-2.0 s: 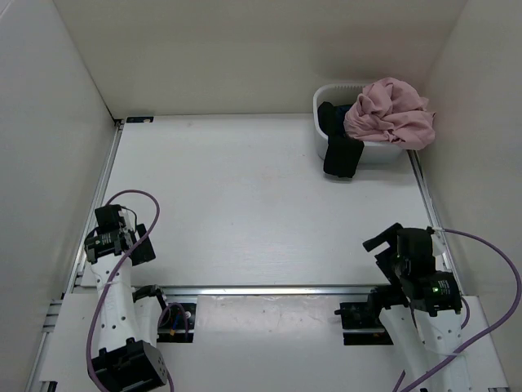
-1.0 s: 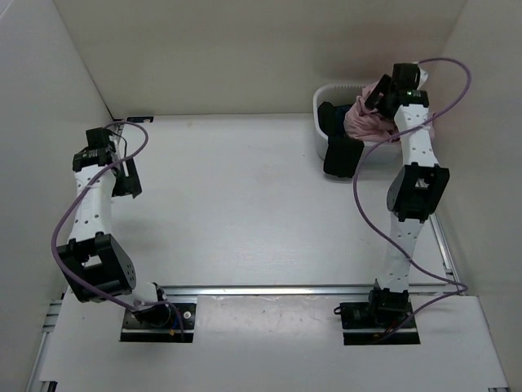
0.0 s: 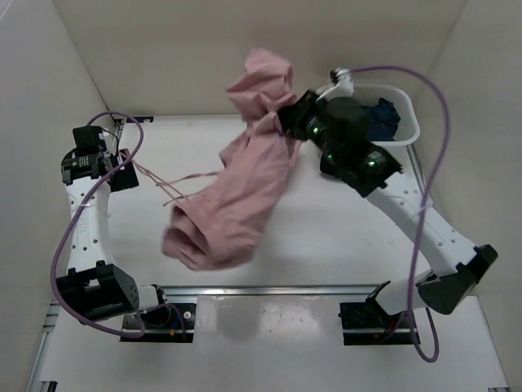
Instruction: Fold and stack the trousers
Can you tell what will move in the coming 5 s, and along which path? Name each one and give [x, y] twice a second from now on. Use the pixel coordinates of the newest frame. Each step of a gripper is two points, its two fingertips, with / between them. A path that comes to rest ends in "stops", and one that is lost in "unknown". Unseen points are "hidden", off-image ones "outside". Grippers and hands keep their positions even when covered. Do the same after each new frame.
pink trousers: [240, 176] [257, 223] [258, 224] [267, 222] [300, 208] [282, 192] [270, 197] [268, 198] [259, 200] [237, 207] [237, 208]
robot's left gripper: [101, 193]/[131, 185] [114, 211]/[142, 204] [185, 183]/[210, 188] [243, 206]/[244, 207] [209, 192]/[210, 192] [169, 187]/[169, 188] [160, 188]/[160, 188] [163, 201]/[163, 201] [162, 205]/[162, 205] [109, 197]/[110, 197] [120, 190]/[144, 191]
robot's right gripper: [276, 110]/[281, 112] [284, 195]/[312, 196] [279, 240]/[304, 239] [296, 234]/[296, 234] [344, 186]/[344, 186] [352, 171]/[352, 171] [335, 154]/[360, 164] [335, 248]/[361, 260] [326, 235]/[340, 242] [339, 190]/[339, 190] [348, 220]/[348, 220]

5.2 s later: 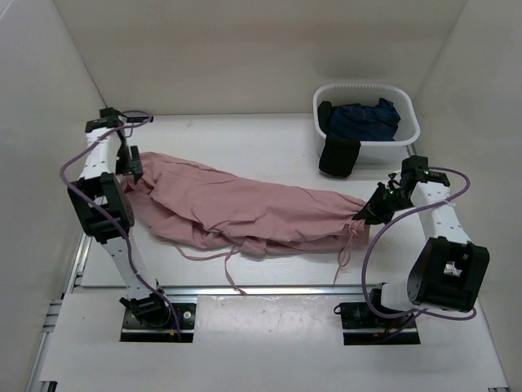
pink trousers: [237, 209] [240, 210] [246, 205] [258, 196] [271, 220] [275, 236] [273, 238] [273, 238] [271, 238] stops
robot's left gripper: [110, 187]/[135, 183] [121, 196]/[143, 187] [138, 188]/[138, 188] [92, 163]/[92, 163] [109, 269]/[109, 269] [95, 279]/[106, 273] [67, 251]/[92, 237] [99, 250]/[123, 238] [119, 243]/[119, 243] [95, 235]/[118, 224] [189, 152]/[213, 155]
robot's right gripper: [353, 220]/[354, 221] [363, 225]/[364, 226] [366, 218]/[367, 219] [403, 163]/[404, 164] [380, 259]/[381, 260] [384, 268]/[385, 269] [395, 267]/[395, 269] [396, 267]/[397, 269] [398, 266]/[399, 267] [395, 256]/[406, 279] [413, 226]/[432, 247]

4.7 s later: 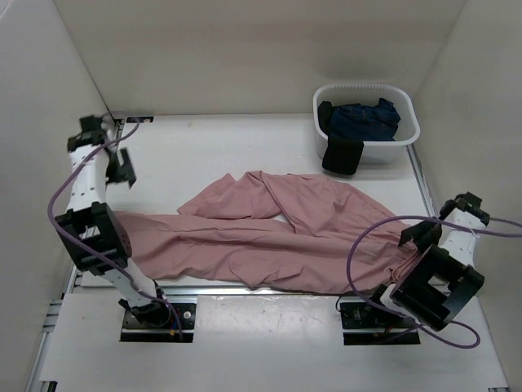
pink trousers: [268, 238] [268, 238] [268, 238] [264, 233] [261, 229] [247, 243] [241, 252] [241, 252] [241, 252] [243, 253] [246, 255]
robot's left gripper: [104, 194]/[130, 187] [215, 161]/[236, 166] [227, 184]/[227, 184] [161, 150]/[161, 150] [103, 139]/[104, 139] [84, 246]/[85, 246] [78, 254]/[78, 254] [76, 279]/[97, 262] [92, 237]/[114, 226] [111, 255]/[131, 249] [113, 261]/[132, 255]
robot's right gripper: [401, 246]/[415, 268] [404, 222]/[422, 242] [386, 223]/[401, 243] [393, 233]/[393, 233] [403, 208]/[403, 208] [386, 259]/[386, 259] [385, 261]/[385, 261] [383, 253]/[399, 279] [400, 218]/[406, 228] [346, 239]/[346, 239] [355, 282]/[355, 282]

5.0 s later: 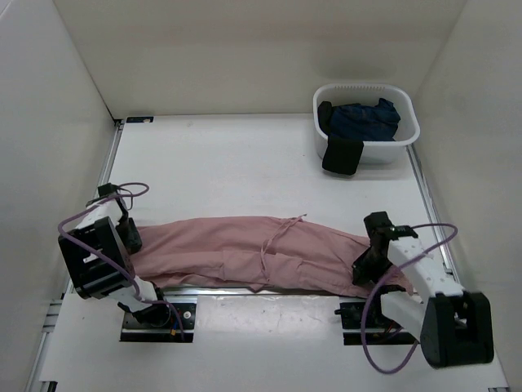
pink trousers: [246, 255] [248, 233] [248, 233] [249, 232] [249, 234] [249, 232] [249, 232] [249, 231] [253, 231] [243, 234] [235, 238]
robot's left gripper: [113, 261]/[133, 255] [104, 217]/[123, 211] [119, 220]/[143, 213] [126, 260]/[151, 258] [125, 258]/[150, 257] [123, 250]/[149, 248] [123, 249]/[148, 248] [121, 247]/[146, 246] [125, 241]/[151, 242] [137, 243]/[161, 248] [137, 242]/[161, 248]
robot's right gripper: [356, 282]/[356, 282] [370, 222]/[370, 222] [370, 213]/[371, 214] [278, 215]/[278, 215] [293, 252]/[293, 252] [343, 209]/[366, 228] [381, 228]/[391, 255] [385, 234]/[386, 236] [417, 203]/[417, 203] [280, 220]/[280, 220] [262, 228]/[262, 228]

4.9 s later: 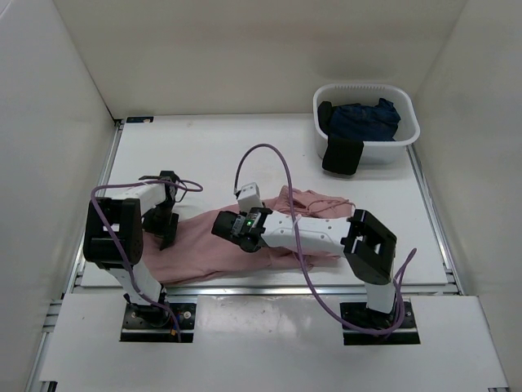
robot's left gripper: [137, 242]/[161, 248] [137, 242]/[161, 248] [137, 242]/[161, 248] [137, 242]/[161, 248] [137, 241]/[160, 248] [136, 241]/[160, 248] [136, 241]/[160, 248] [136, 241]/[160, 248] [136, 241]/[160, 248] [137, 238]/[161, 244] [193, 173]/[218, 181]
robot's right gripper: [264, 228]/[269, 226] [234, 233]/[253, 222] [270, 166]/[296, 159] [282, 196]/[287, 194] [273, 196]/[273, 196] [252, 233]/[252, 233] [223, 235]/[234, 230] [249, 213]/[250, 212] [296, 252]/[296, 252] [297, 211]/[320, 215] [316, 241]/[342, 247]

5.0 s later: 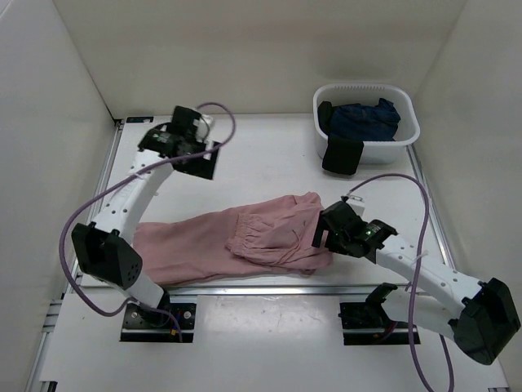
pink trousers: [231, 240] [231, 240] [234, 239] [232, 239] [232, 239] [246, 238] [301, 230] [314, 231] [311, 233] stops
robot's left gripper: [183, 169]/[210, 176] [232, 222]/[252, 232] [245, 222]/[246, 222] [234, 214]/[235, 214] [222, 211]/[238, 219] [185, 194]/[208, 200] [145, 206]/[171, 206] [145, 207]/[170, 205] [159, 193]/[183, 194] [199, 196]/[221, 206] [243, 201]/[262, 219]
robot's right gripper: [316, 241]/[342, 247] [311, 244]/[336, 251] [322, 247]/[322, 247] [314, 245]/[336, 254] [314, 224]/[339, 233] [338, 232]/[338, 232] [336, 194]/[338, 194] [268, 233]/[292, 226] [304, 226]/[304, 226] [294, 229]/[310, 232] [347, 234]/[371, 248]

